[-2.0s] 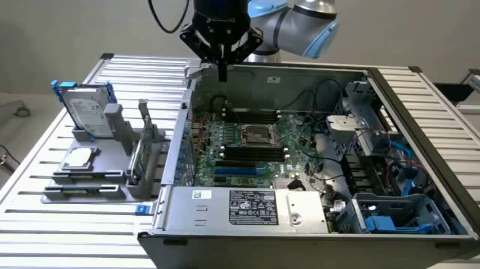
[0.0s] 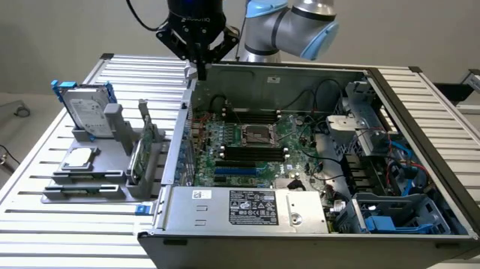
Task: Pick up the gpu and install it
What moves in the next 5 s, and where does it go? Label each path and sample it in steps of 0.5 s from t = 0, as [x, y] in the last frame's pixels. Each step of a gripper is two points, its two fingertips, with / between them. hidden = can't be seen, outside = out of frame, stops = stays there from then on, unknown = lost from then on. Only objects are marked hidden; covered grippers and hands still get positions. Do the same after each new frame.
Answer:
gripper: [202, 77]/[201, 77] [188, 78]/[188, 78] [175, 80]/[175, 80] [163, 82]/[163, 82] [151, 83]/[151, 83] [144, 87]/[144, 87] [138, 91]/[138, 91] [131, 93]/[131, 93] [127, 95]/[126, 95] stops

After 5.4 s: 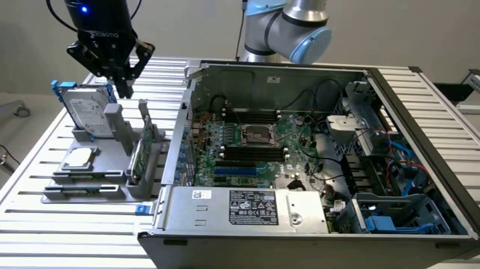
gripper: [127, 95]/[126, 95] [132, 95]/[120, 95] [135, 98]/[120, 98] [136, 102]/[121, 102] [137, 106]/[123, 106] [137, 109]/[123, 109] [136, 113]/[122, 113] [137, 116]/[123, 117] [138, 120]/[124, 120] [138, 123]/[124, 125] [136, 128]/[122, 129]

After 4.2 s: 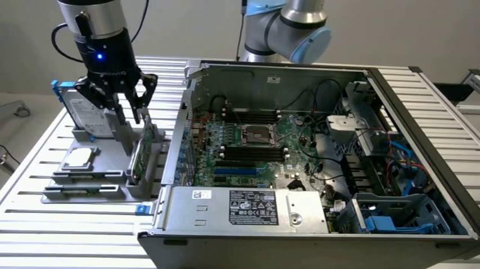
gripper: [138, 121]/[124, 122] [137, 125]/[123, 126] [136, 131]/[122, 132] [137, 138]/[123, 139] [141, 141]/[127, 143] [142, 144]/[128, 146] stops

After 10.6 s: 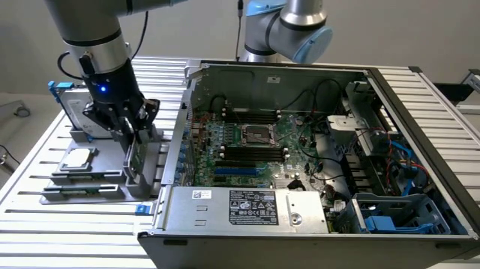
green graphics card: [136, 146] [133, 142] [131, 137] [128, 128] [128, 121] [130, 114] [133, 108] [144, 101] [155, 94] [165, 88] [177, 84]
gripper: [140, 140]/[131, 141] [138, 135]/[129, 136] [136, 129]/[127, 129] [133, 120]/[123, 121] [130, 112]/[120, 112] [128, 104]/[118, 104] [137, 95]/[126, 95] [146, 87]/[135, 87] [155, 78]/[144, 79] [168, 71]/[157, 72] [182, 68]/[171, 68]

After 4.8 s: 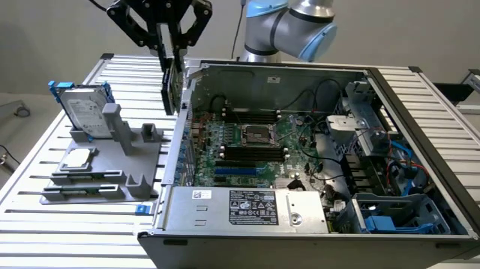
green graphics card: [172, 84] [186, 84] [201, 86] [216, 91] [232, 95] [246, 100] [257, 105] [260, 110] stops
gripper: [176, 68]/[165, 68] [191, 68]/[179, 68] [205, 72]/[194, 72] [220, 77]/[209, 77] [233, 82]/[223, 82] [247, 87]/[236, 87] [257, 91]/[247, 92] [261, 96]/[251, 96] [264, 98]/[254, 98] stops

